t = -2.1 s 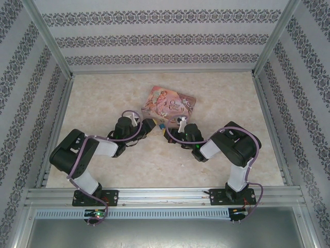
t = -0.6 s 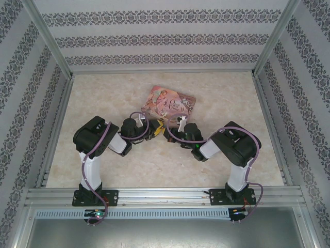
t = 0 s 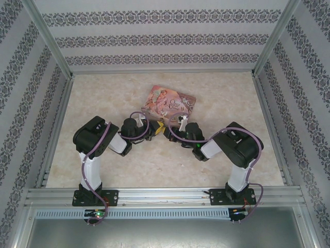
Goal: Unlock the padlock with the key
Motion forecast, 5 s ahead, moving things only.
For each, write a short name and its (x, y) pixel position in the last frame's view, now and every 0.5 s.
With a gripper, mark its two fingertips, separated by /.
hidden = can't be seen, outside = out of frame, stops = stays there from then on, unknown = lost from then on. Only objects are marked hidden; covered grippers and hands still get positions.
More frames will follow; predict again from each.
pink tin box: (169, 105) (169, 108) (168, 110) (165, 113) stops
blue padlock: (162, 123) (162, 125) (161, 127) (159, 130) stops
small metal key: (165, 130) (165, 131) (164, 133) hidden hidden hidden hidden hidden hidden (159, 135) (160, 136)
robot's left gripper: (162, 125)/(162, 125) (162, 126)/(162, 126) (163, 131)/(163, 130) (159, 133)/(159, 132) (158, 132)/(158, 131) (158, 131)/(159, 131) (158, 131)/(158, 131) (157, 131)/(158, 130) (157, 130)/(157, 130) (156, 130)/(156, 129) (157, 134)/(157, 133)
robot's right gripper: (163, 129)/(165, 130) (168, 128)/(173, 127) (165, 136)/(170, 129) (167, 136)/(169, 128) (163, 139)/(164, 133) (162, 137)/(162, 133) (161, 135)/(161, 132) (161, 133)/(161, 133) (160, 133)/(160, 133) (159, 132)/(159, 132) (160, 137)/(160, 137)

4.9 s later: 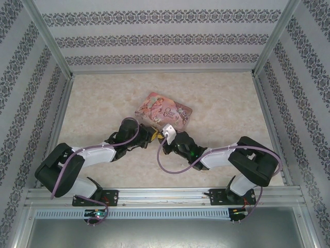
pink tin box: (163, 113) (164, 115) (169, 116) (170, 115) (172, 114) (173, 114) (173, 114) (173, 114) (173, 114) (172, 114) (168, 115)
blue padlock: (157, 130) (159, 134) (170, 134) (172, 134) (173, 134) (174, 134) (171, 133) stops
small metal key: (160, 136) (162, 138) (174, 138) (175, 138) (175, 139) (175, 139) (168, 138) stops
robot's left gripper: (156, 132)/(157, 132) (152, 134)/(154, 129) (131, 114)/(137, 110) (123, 112)/(132, 109) (121, 112)/(132, 108) (119, 112)/(133, 108) (116, 116)/(132, 111) (131, 112)/(143, 108) (145, 114)/(153, 110) (147, 118)/(154, 114) (145, 124)/(151, 120)
robot's right gripper: (159, 135)/(159, 135) (163, 140)/(163, 140) (174, 139)/(174, 139) (180, 138)/(180, 138) (180, 138)/(180, 138) (179, 138)/(182, 140) (181, 132)/(188, 137) (184, 131)/(193, 136) (181, 130)/(190, 135) (179, 127)/(188, 132) (179, 118)/(187, 123)

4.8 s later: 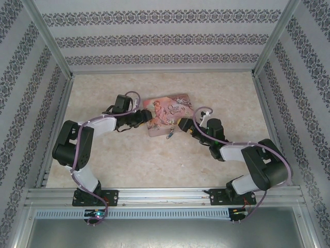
robot's left gripper: (146, 122)/(152, 118) (145, 125)/(151, 121) (141, 124)/(148, 120) (130, 116)/(138, 113) (119, 113)/(134, 110) (129, 112)/(142, 109) (144, 107)/(157, 105) (156, 107)/(169, 105) (160, 106)/(172, 104) stops
robot's right gripper: (179, 121)/(188, 126) (179, 117)/(187, 122) (185, 120)/(193, 125) (191, 122)/(200, 127) (201, 122)/(211, 128) (209, 125)/(218, 131) (210, 127)/(219, 134) (209, 130)/(219, 137) (209, 131)/(219, 139) (207, 132)/(217, 139) (198, 132)/(207, 137)

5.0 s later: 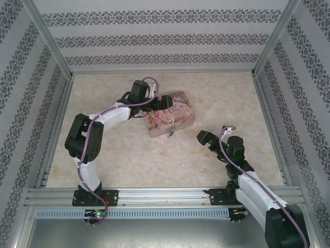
robot's right gripper: (198, 132)/(208, 137) (186, 132)/(196, 136) (181, 128)/(190, 131) (176, 123)/(182, 125) (171, 127)/(177, 128) (170, 128)/(174, 129) (169, 129)/(173, 129) (169, 130)/(172, 130) (171, 130)/(172, 130) (173, 131)/(173, 131) (177, 129)/(177, 129)

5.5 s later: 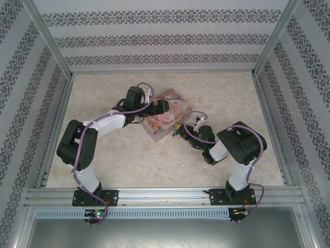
pink tin box: (166, 114) (165, 114) (163, 114) (158, 112) (156, 106) stops
blue padlock: (177, 130) (181, 126) (189, 121) (197, 123) (201, 130) (201, 134) (195, 138) (191, 147) (189, 156) (188, 158) (188, 159)
small metal key: (174, 135) (178, 130) (186, 126) (195, 129) (199, 136) (200, 139) (195, 144) (191, 153) (189, 161) (188, 163) (189, 164)
robot's left gripper: (157, 111)/(169, 108) (157, 111)/(169, 108) (155, 112)/(167, 108) (149, 108)/(161, 102) (147, 100)/(159, 95) (144, 98)/(155, 92) (130, 102)/(143, 99) (103, 114)/(121, 111) (99, 114)/(117, 110) stops
robot's right gripper: (178, 126)/(178, 126) (181, 121)/(181, 121) (193, 117)/(193, 117) (201, 119)/(201, 119) (205, 124)/(205, 124) (204, 127)/(204, 127) (197, 131)/(197, 131) (190, 145)/(190, 145) (187, 151)/(187, 151) (187, 154)/(187, 154) (186, 155)/(188, 155)

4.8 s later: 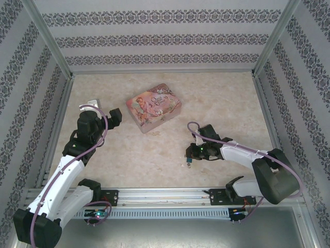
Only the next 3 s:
robot's left gripper: (98, 114)/(116, 110) (95, 114)/(114, 110) (89, 115)/(108, 109) (85, 120)/(104, 114) (81, 124)/(100, 120) (81, 123)/(101, 119) (91, 118)/(109, 116)
robot's right gripper: (186, 155)/(187, 155) (187, 147)/(191, 148) (205, 124)/(214, 125) (218, 110)/(237, 112) (216, 115)/(233, 116) (215, 113)/(232, 114) (215, 111)/(232, 112)

